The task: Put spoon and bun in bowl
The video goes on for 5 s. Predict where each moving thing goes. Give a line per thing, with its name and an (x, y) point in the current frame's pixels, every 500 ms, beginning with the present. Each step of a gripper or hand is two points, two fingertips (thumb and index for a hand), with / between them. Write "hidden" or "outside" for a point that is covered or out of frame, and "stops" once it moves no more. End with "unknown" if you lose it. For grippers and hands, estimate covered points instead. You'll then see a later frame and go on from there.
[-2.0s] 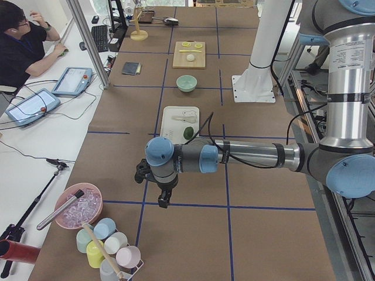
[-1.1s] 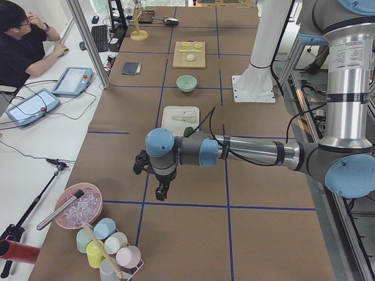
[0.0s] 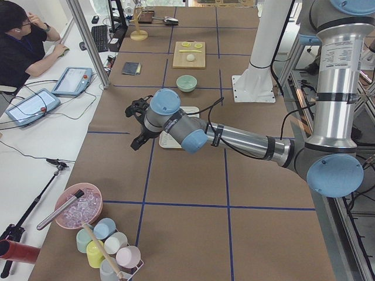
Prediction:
white spoon: hidden hidden hidden (185, 119) (185, 119) (185, 119) (184, 118) (183, 108) (180, 94) (181, 86) (183, 85)
hand on the left: (29, 20)/(28, 16) (29, 21)/(27, 16) (29, 21)/(27, 16) (29, 21)/(27, 16) (30, 21)/(28, 16) (30, 21)/(28, 17) (30, 22)/(28, 18) (30, 22)/(28, 17) (31, 18)/(29, 13) (28, 11)/(28, 6) (26, 9)/(25, 4)
robot's left gripper: (137, 148)/(152, 135) (149, 126)/(160, 112) (166, 119)/(175, 107) (169, 119)/(175, 109) (177, 119)/(179, 110) (178, 121)/(180, 114) (179, 118)/(179, 116) (176, 110)/(176, 108) (173, 94)/(173, 92) (179, 88)/(178, 86) (181, 87)/(181, 85)

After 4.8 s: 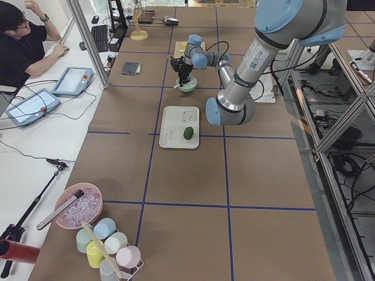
hand on the left: (26, 7)/(25, 2) (27, 12)/(25, 7) (28, 17)/(26, 12) (28, 20)/(26, 15) stops
robot's left gripper: (181, 87)/(180, 85) (182, 87)/(181, 84) (184, 89)/(183, 79) (163, 94)/(170, 86) (139, 119)/(151, 110) (137, 164)/(150, 150) (157, 206)/(166, 186) (163, 211)/(170, 190) stops
robot's right gripper: (186, 3)/outside (186, 3)/outside (186, 3)/outside (185, 3)/outside (180, 6)/(178, 2) (178, 20)/(176, 16) (184, 33)/(182, 28) (189, 45)/(187, 39) (191, 53)/(189, 46) (190, 58)/(188, 50) (191, 60)/(189, 53)

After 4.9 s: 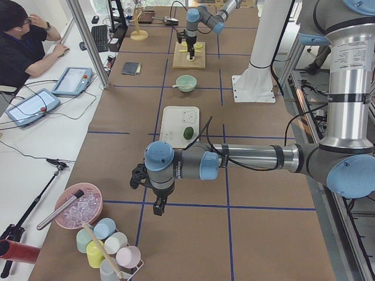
white round bun: (190, 57) (190, 57) (189, 58) (185, 64) (183, 77) (184, 79) (185, 81) stops
hand on the left: (30, 21)/(28, 16) (30, 21)/(28, 16) (34, 19)/(33, 13) (42, 15)/(44, 9) (42, 15)/(45, 8) (46, 17)/(49, 11) (50, 20)/(54, 14) outside outside outside outside
robot's right gripper: (191, 59)/(189, 52) (190, 59)/(189, 57) (188, 58)/(188, 58) (184, 62)/(184, 62) (181, 76)/(182, 76) (184, 82)/(184, 81) (183, 83)/(184, 78) (173, 63)/(173, 55) (169, 34)/(167, 28) (179, 11)/(176, 5) (190, 3)/outside

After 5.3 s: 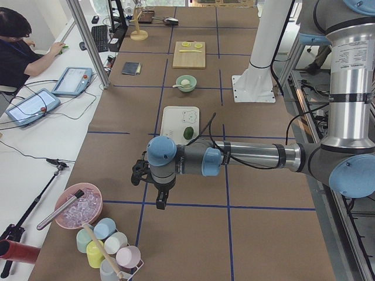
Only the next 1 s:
hand on the right: (59, 43)/(65, 45) (33, 40)/(36, 34) (21, 37)/(24, 28)

